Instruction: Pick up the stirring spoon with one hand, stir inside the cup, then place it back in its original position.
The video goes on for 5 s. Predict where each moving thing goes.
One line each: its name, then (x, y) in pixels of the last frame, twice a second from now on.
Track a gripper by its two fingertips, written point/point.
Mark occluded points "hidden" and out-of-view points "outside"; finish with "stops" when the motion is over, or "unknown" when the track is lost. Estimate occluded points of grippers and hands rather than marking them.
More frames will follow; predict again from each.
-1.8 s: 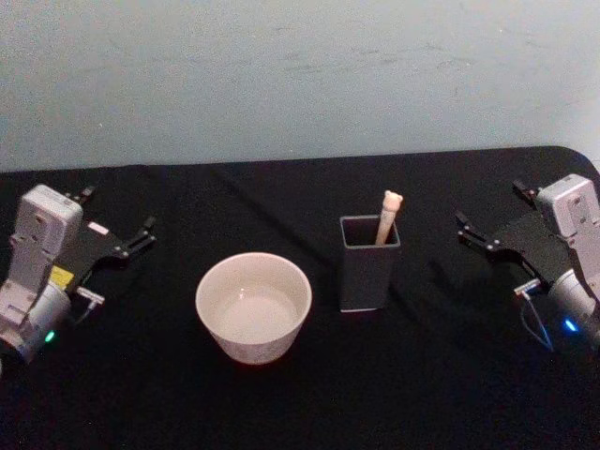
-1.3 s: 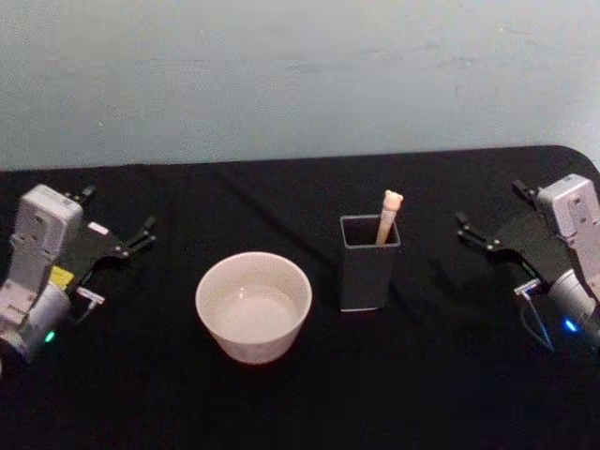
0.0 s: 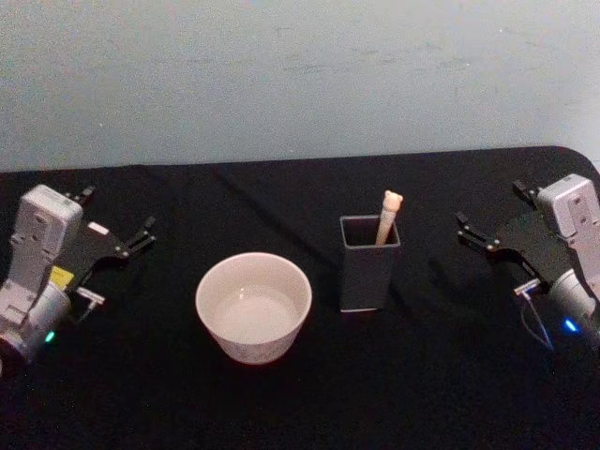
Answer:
metal spoon with beige handle: (379, 244) (379, 244) (379, 244) (379, 244) (379, 244) (379, 244) (379, 244) (379, 245) (381, 221) (388, 164) (355, 153)
robot's right gripper: (464, 217)/(518, 187) (448, 214)/(499, 184) (414, 224)/(456, 195) (380, 220)/(419, 191) (366, 221)/(404, 190) (367, 219)/(402, 190) (375, 211)/(394, 196) (382, 207)/(391, 200) (386, 178)/(395, 170) (402, 118)/(412, 109) (368, 107)/(378, 98)

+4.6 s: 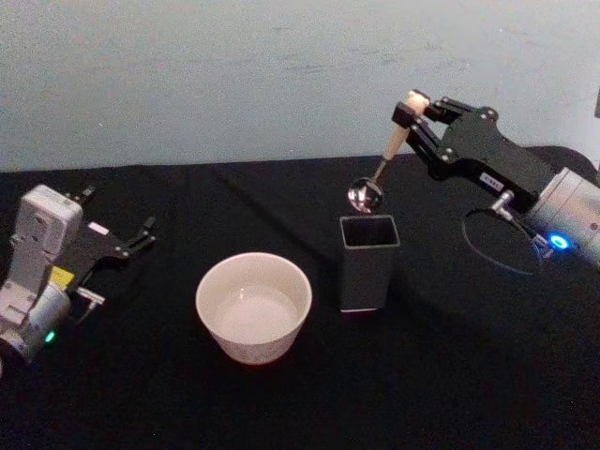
metal spoon with beige handle: (389, 153) (346, 153) (296, 193) (267, 235) (256, 255) (257, 259) (274, 263) (275, 280) (257, 284) (245, 271) (264, 258)
robot's right gripper: (402, 109)/(413, 100) (356, 111)/(366, 101) (292, 156)/(301, 145) (260, 206)/(268, 194) (248, 226)/(256, 214) (248, 228)/(255, 216) (269, 228)/(276, 216) (274, 251)/(282, 239) (247, 261)/(254, 248) (237, 235)/(245, 224) (259, 223)/(267, 212)

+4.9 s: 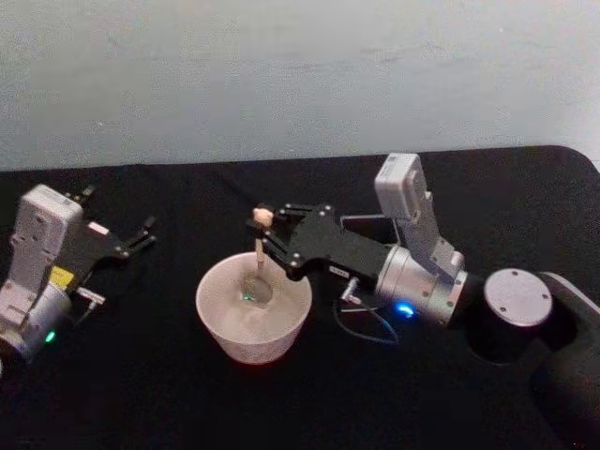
metal spoon with beige handle: (260, 257) (279, 261) (264, 265) (248, 269) (246, 259) (263, 253) (279, 263) (264, 278) (247, 275) (249, 256) (268, 253)
robot's right gripper: (253, 224)/(261, 213) (275, 228)/(283, 217) (269, 252)/(277, 240) (234, 258)/(242, 245) (241, 219)/(250, 208) (261, 212)/(269, 202) (279, 227)/(288, 216) (263, 251)/(271, 239) (234, 242)/(242, 231) (246, 218)/(255, 207) (265, 216)/(273, 206)

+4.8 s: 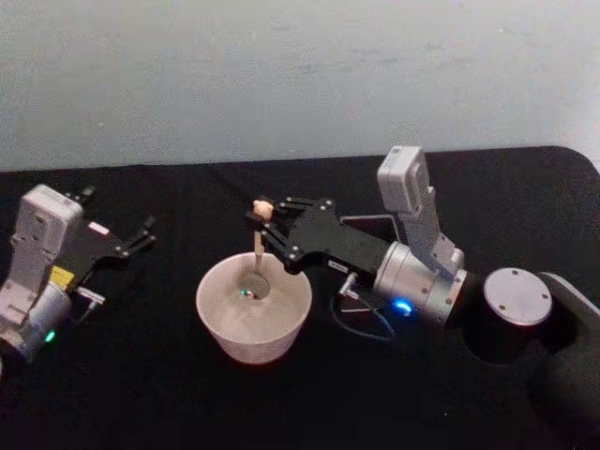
metal spoon with beige handle: (258, 250) (284, 258) (269, 286) (242, 285) (246, 258) (262, 247) (271, 221) (315, 179) (340, 193) (365, 206) (379, 221)
robot's right gripper: (254, 216)/(262, 205) (281, 225)/(290, 214) (265, 254)/(273, 242) (232, 253)/(240, 241) (244, 221)/(252, 211) (259, 211)/(267, 201) (269, 185)/(278, 173) (320, 141)/(330, 129) (387, 127)/(397, 115) (394, 154)/(403, 142) (379, 185)/(388, 175)

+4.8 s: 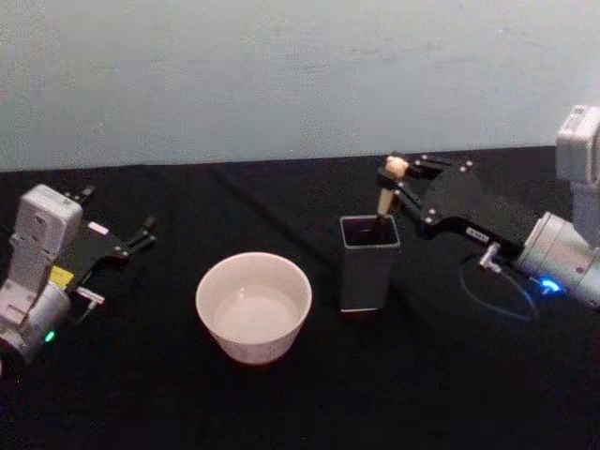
metal spoon with beige handle: (380, 215) (378, 230) (376, 246) (375, 247) (374, 249) (377, 246) stops
robot's right gripper: (384, 174)/(393, 163) (376, 198)/(385, 189) (378, 208)/(388, 201) (375, 214)/(385, 207) (374, 215)/(384, 206) (363, 221)/(393, 198) (357, 227)/(400, 193) (393, 138)/(445, 110) (427, 168)/(482, 148) (410, 214)/(461, 194) (411, 213)/(462, 193)

